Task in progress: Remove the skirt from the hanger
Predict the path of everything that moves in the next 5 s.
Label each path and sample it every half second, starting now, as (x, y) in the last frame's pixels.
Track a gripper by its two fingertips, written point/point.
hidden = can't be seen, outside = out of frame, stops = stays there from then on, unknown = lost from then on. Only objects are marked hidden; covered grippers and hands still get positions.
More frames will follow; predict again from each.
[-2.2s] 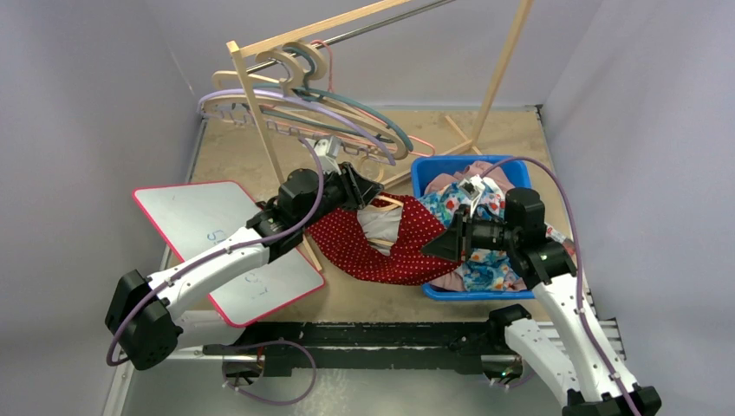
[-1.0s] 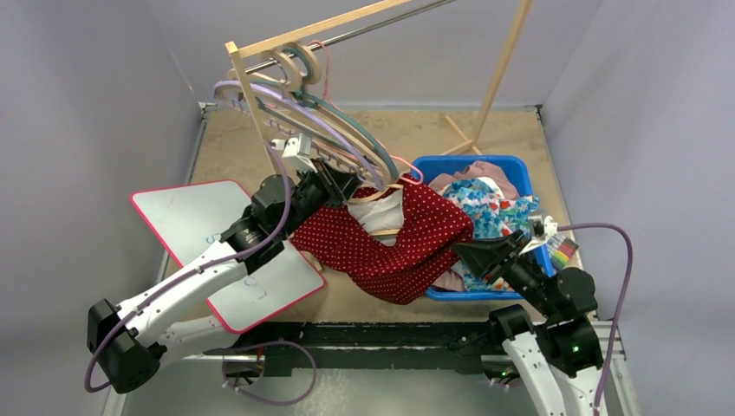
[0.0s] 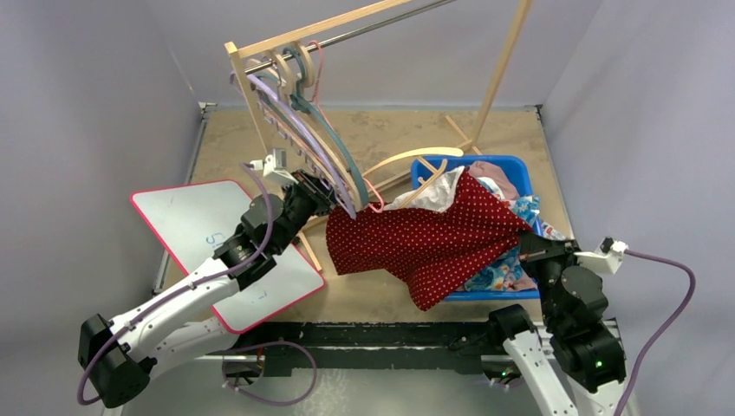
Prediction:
red polka-dot skirt: (425, 233) (402, 253) (396, 255) (393, 255) (412, 230) (507, 178) (527, 194) (490, 215) (476, 227) (473, 231) (471, 234)
cream plastic hanger: (393, 190) (400, 193) (408, 200) (407, 201) (402, 205) (387, 218) (378, 230) (370, 233) (366, 232) (361, 230) (357, 227)
robot's left gripper: (345, 178)/(346, 178) (362, 172)/(363, 171) (370, 172)/(370, 172) (367, 169)/(368, 169) (366, 177)/(366, 177) (364, 187)/(365, 187) (367, 201)/(368, 201) (365, 203)/(366, 203) (361, 199)/(362, 199) (356, 199)/(357, 198) (340, 193)/(341, 193)
robot's right gripper: (525, 229)/(525, 229) (471, 208)/(471, 208) (433, 200)/(433, 200) (418, 209)/(418, 209) (447, 168)/(447, 168) (570, 106)/(570, 106) (589, 85)/(589, 85) (515, 160)/(515, 160) (493, 199)/(493, 199) (482, 220)/(482, 220) (500, 216)/(505, 223)

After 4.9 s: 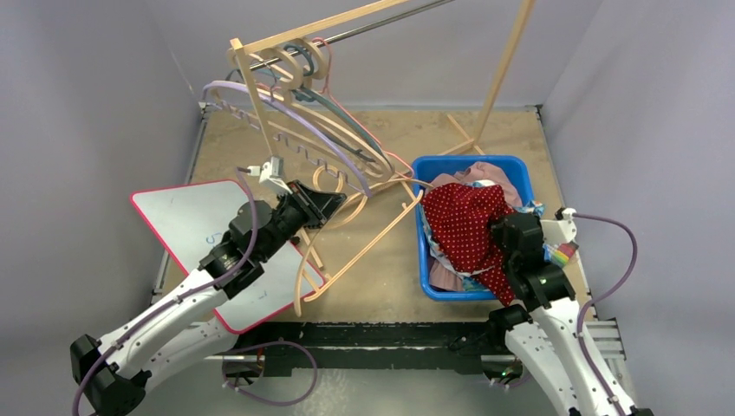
cream plastic hanger: (357, 228) (362, 225) (368, 224) (374, 233) (379, 243) (384, 250) (387, 256) (395, 251) (416, 204) (432, 126) (442, 74)
robot's left gripper: (342, 195)/(343, 194) (339, 192)/(340, 192) (351, 191)/(351, 191) (370, 199)/(370, 199) (374, 211)/(374, 212) (379, 221)/(379, 222) (376, 205)/(379, 213) (359, 197)/(374, 204) (332, 197)/(355, 197) (325, 197)/(349, 196) (319, 198)/(343, 197)
robot's right gripper: (501, 218)/(503, 221) (514, 197)/(527, 217) (489, 189)/(526, 188) (450, 201)/(481, 190) (441, 229)/(461, 212) (439, 243)/(441, 240) (440, 247)/(442, 243) (446, 249)/(448, 247) (459, 218)/(463, 217) (478, 152)/(482, 153) (479, 110)/(483, 111)

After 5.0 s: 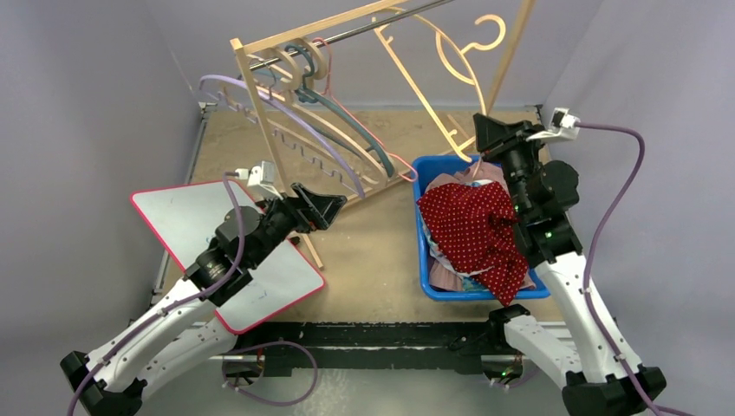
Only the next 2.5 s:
cream plastic hanger: (441, 76) (446, 54) (446, 52) (454, 54) (461, 59) (442, 66)
robot's left gripper: (319, 198)/(343, 197) (318, 199)/(342, 198) (316, 197)/(340, 196) (306, 200)/(333, 199) (263, 194)/(296, 190) (179, 172)/(217, 164)
robot's right gripper: (478, 114)/(482, 115) (478, 88)/(482, 90) (470, 81)/(474, 82) (461, 84)/(465, 84) (468, 114)/(505, 113) (557, 166)/(613, 163)

